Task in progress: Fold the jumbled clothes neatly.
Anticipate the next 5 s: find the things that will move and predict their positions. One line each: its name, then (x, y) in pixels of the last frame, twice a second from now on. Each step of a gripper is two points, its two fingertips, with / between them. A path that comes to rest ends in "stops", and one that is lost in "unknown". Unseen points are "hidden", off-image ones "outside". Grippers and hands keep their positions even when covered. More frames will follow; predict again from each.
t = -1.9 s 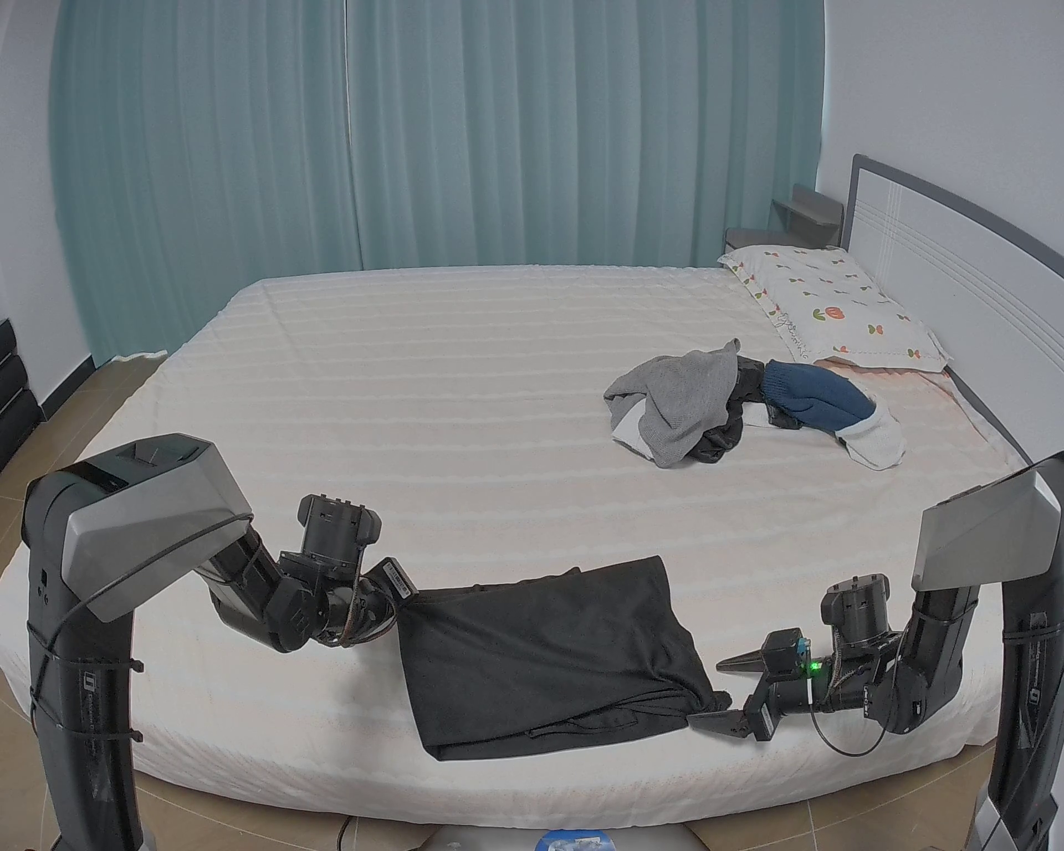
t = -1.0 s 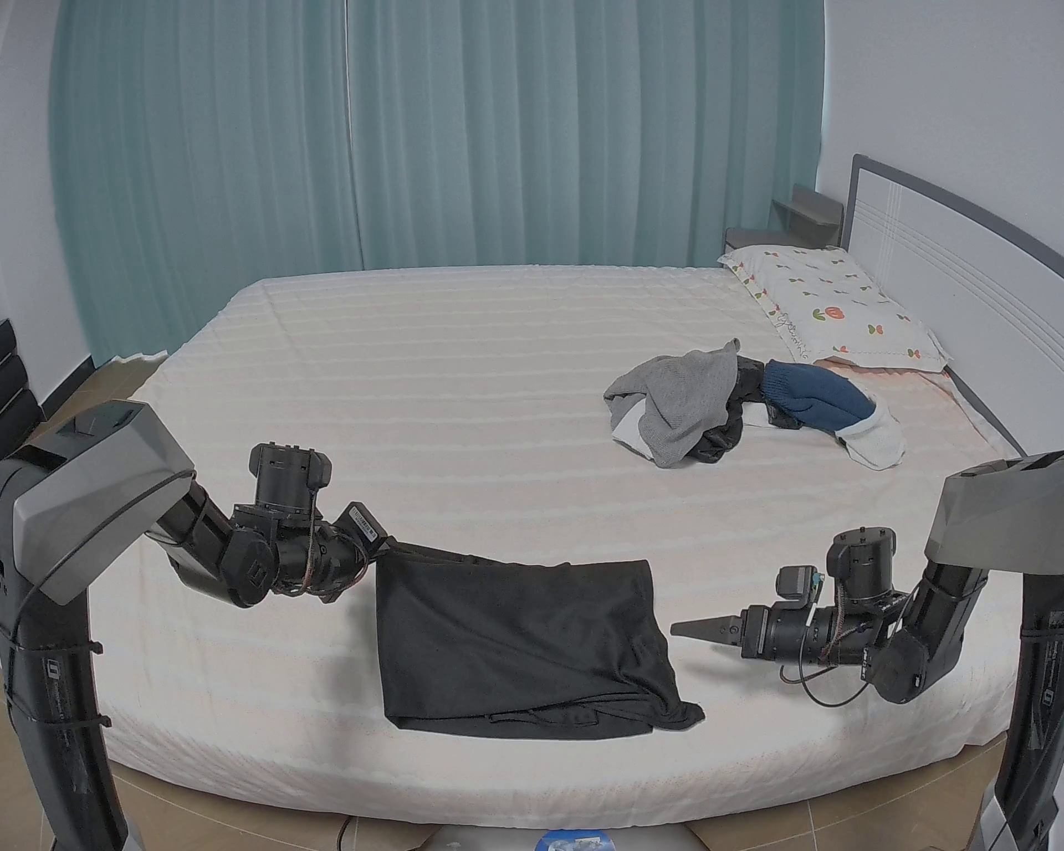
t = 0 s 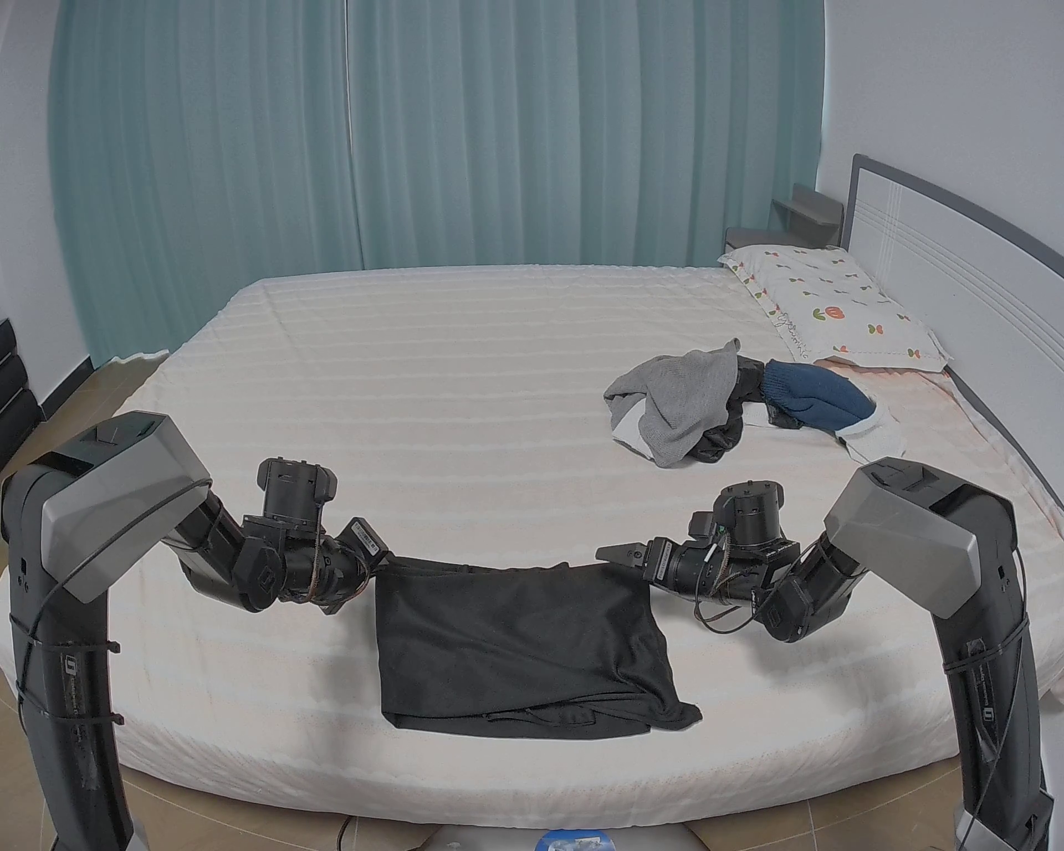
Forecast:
robot's left gripper: (382, 567)/(384, 564) (383, 572)/(386, 570) (384, 576)/(387, 573) (384, 577)/(387, 574) (384, 577)/(387, 575) (385, 577)/(387, 575) (384, 582)/(388, 579) (358, 609)/(408, 562) (369, 676)/(431, 636) (377, 701)/(436, 671) (392, 717)/(396, 715)
robot's right gripper: (602, 543)/(647, 565) (637, 533)/(639, 535) (622, 526)/(656, 544) (644, 626)/(693, 643) (668, 672)/(672, 673) (691, 686)/(694, 686) (693, 683)/(699, 683) (663, 667)/(713, 673) (660, 647)/(708, 664) stops

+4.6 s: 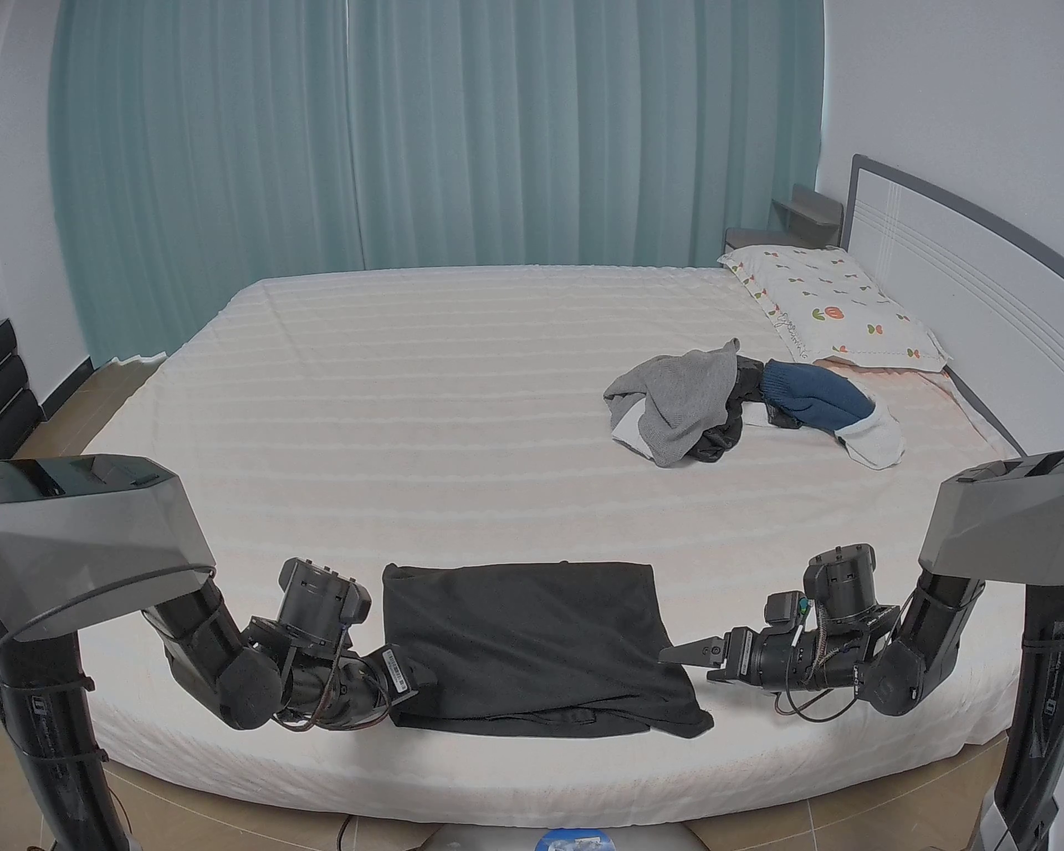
robot's left gripper: (390, 701)/(425, 684) (387, 721)/(392, 720) (382, 715)/(396, 710) (353, 656)/(414, 613) (362, 605)/(416, 560) (387, 590)/(390, 587) (380, 589)/(383, 587) (351, 611)/(402, 564) (353, 641)/(412, 609) (380, 656)/(443, 631) (386, 660)/(437, 637)
robot's right gripper: (664, 647)/(710, 667) (666, 648)/(712, 667) (664, 643)/(710, 663) (652, 605)/(696, 629) (622, 551)/(667, 581) (635, 554)/(639, 557) (638, 549)/(640, 550) (631, 539)/(675, 570) (694, 556)/(727, 607) (715, 557)/(744, 611) (716, 558)/(743, 612)

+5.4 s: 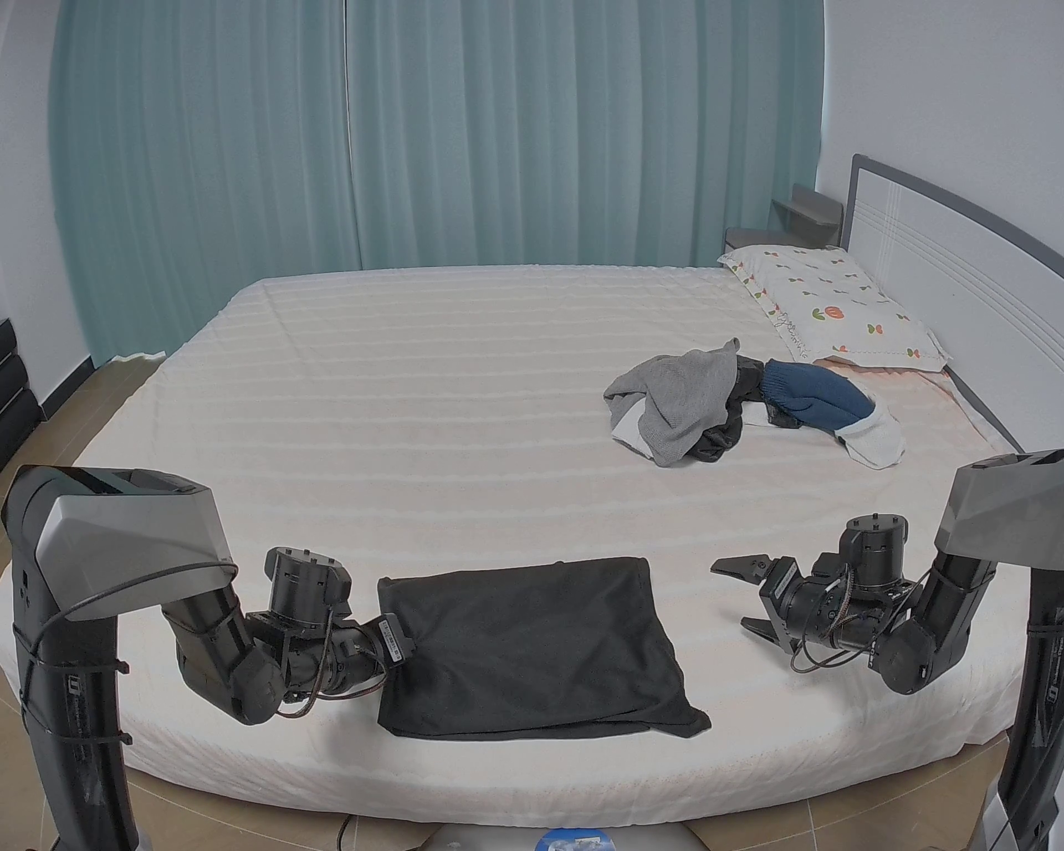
robot's left gripper: (408, 646)/(412, 645) (404, 645)/(408, 643) (399, 636)/(403, 634) (390, 625)/(393, 623) (369, 636)/(373, 634) (370, 639)/(374, 637) (374, 652)/(395, 639) (358, 665)/(413, 626) (339, 639)/(393, 597) (292, 602)/(348, 555) (165, 505)/(228, 458)
robot's right gripper: (718, 558)/(745, 612) (716, 564)/(743, 617) (715, 567)/(742, 620) (716, 568)/(743, 621) (716, 569)/(743, 622) (710, 570)/(738, 623) (702, 575)/(731, 628) (681, 592)/(714, 642) (659, 601)/(703, 640) (656, 594)/(713, 622) (747, 529)/(815, 536)

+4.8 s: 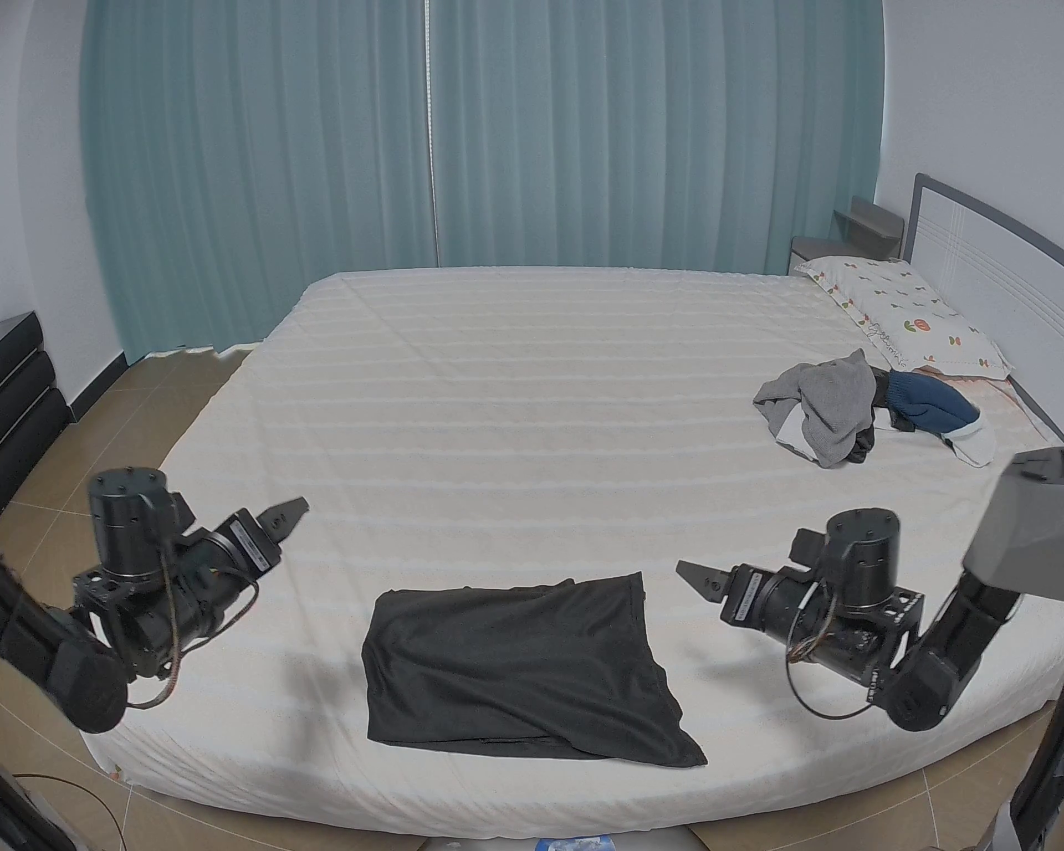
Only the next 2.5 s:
robot's left gripper: (228, 542)/(289, 495) (77, 503)/(138, 461) outside outside outside (5, 680)/(78, 710)
robot's right gripper: (693, 550)/(760, 566) (859, 515)/(923, 507) (969, 641)/(1024, 602) (1035, 695)/outside (1036, 698)/outside (1010, 706)/outside

